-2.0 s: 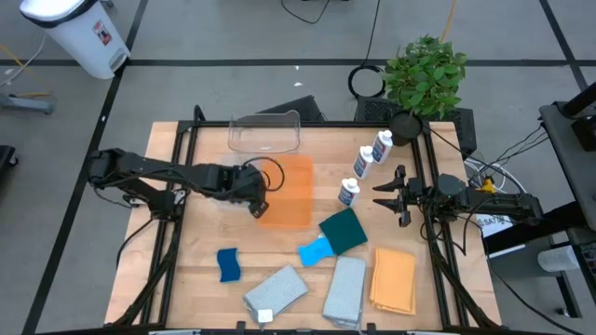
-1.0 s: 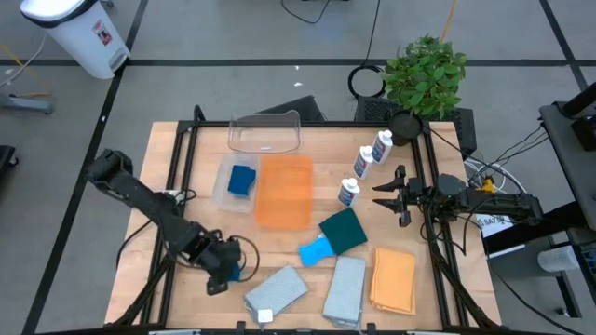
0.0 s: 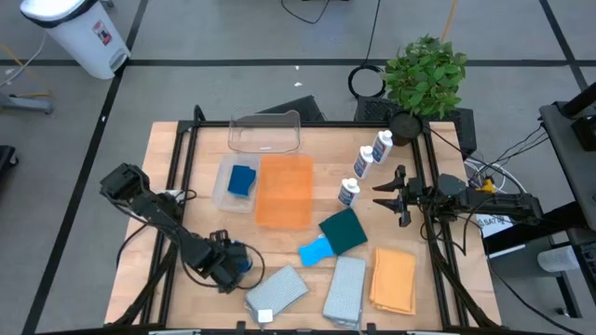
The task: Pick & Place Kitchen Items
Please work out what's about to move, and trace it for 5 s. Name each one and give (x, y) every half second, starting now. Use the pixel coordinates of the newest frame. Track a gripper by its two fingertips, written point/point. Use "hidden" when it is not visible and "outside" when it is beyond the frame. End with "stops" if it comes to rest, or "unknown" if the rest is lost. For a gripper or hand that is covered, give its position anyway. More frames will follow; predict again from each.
robot's left gripper: (233, 251)/(237, 268) (241, 245)/(251, 258) (251, 247)/(251, 264) (252, 250)/(247, 268) (253, 244)/(246, 261) (254, 242)/(250, 260) (255, 240)/(252, 258) (251, 236)/(247, 257) (257, 239)/(251, 257) stops

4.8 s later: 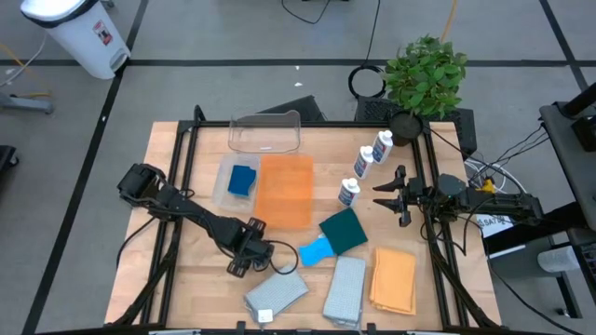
dark blue sponge: hidden hidden hidden (259, 246) (262, 245) (263, 242) (256, 234) (244, 213) (239, 193) (238, 178) (236, 171)
robot's left gripper: (257, 242)/(251, 257) (255, 242)/(254, 257) (255, 241)/(258, 256) (260, 240)/(265, 254) (261, 240)/(267, 253) (262, 238)/(268, 253) (255, 231)/(259, 246) (241, 207)/(249, 221) (233, 190)/(245, 199) (228, 178)/(242, 184) (225, 174)/(239, 178)

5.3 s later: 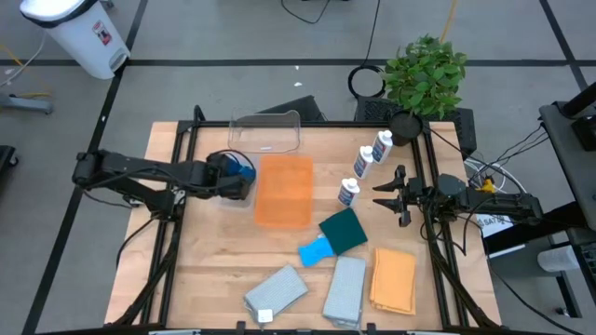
dark blue sponge: (236, 170) (236, 170) (239, 173) (241, 175) (243, 178) stops
robot's left gripper: (220, 173)/(235, 176) (226, 173)/(240, 174) (233, 174)/(247, 176) (233, 176)/(247, 178) (232, 176)/(246, 178) (235, 177)/(249, 180) (233, 181)/(247, 183) (235, 181)/(248, 185) (237, 180)/(250, 184) stops

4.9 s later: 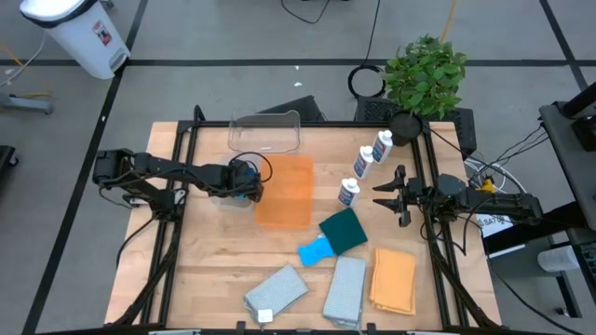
robot's left gripper: (234, 179)/(254, 187) (237, 173)/(256, 182) (235, 168)/(252, 179) (232, 178)/(245, 194) (243, 192)/(249, 211) (236, 192)/(236, 210) stops
robot's right gripper: (373, 200)/(372, 191) (373, 200)/(372, 191) (373, 200)/(372, 191) (373, 200)/(372, 191) (373, 200)/(372, 191) (373, 200)/(372, 191) (373, 193)/(374, 184) (374, 198)/(374, 189) (390, 212)/(386, 202) (367, 246)/(362, 235) (313, 253)/(311, 237)

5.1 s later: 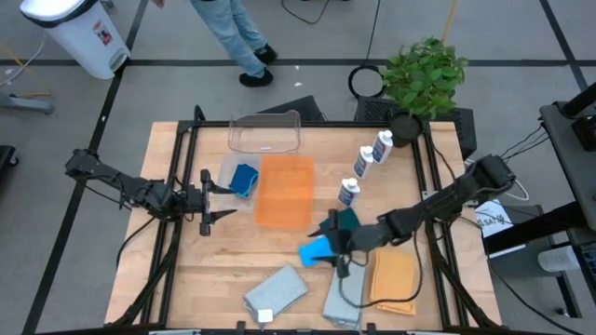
light blue sponge: (317, 250) (317, 250) (318, 248) (316, 250) (315, 249) (315, 248) (310, 242) (302, 233) (297, 228) (295, 222) (295, 221)
robot's left gripper: (237, 193)/(238, 210) (237, 192)/(238, 210) (237, 193)/(238, 209) (237, 193)/(238, 209) (237, 193)/(238, 209) (237, 193)/(238, 207) (237, 194)/(238, 207) (236, 190)/(237, 206) (235, 189)/(236, 202) (242, 189)/(243, 208) (262, 201)/(260, 224)
robot's right gripper: (310, 257)/(308, 238) (311, 259)/(308, 241) (312, 256)/(310, 241) (309, 258)/(306, 237) (313, 256)/(311, 238) (312, 252)/(311, 240) (313, 247)/(313, 242) (303, 237)/(303, 236) (296, 230)/(296, 230) (294, 223)/(294, 223) (294, 223)/(294, 222)

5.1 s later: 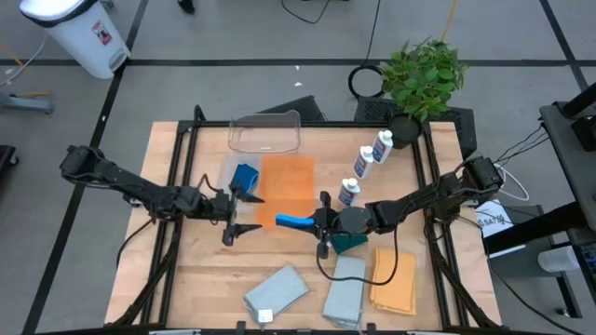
robot's left gripper: (266, 203)/(263, 226) (286, 211)/(284, 235) (293, 210)/(292, 233) (292, 216)/(292, 227) (292, 223)/(292, 224) stops

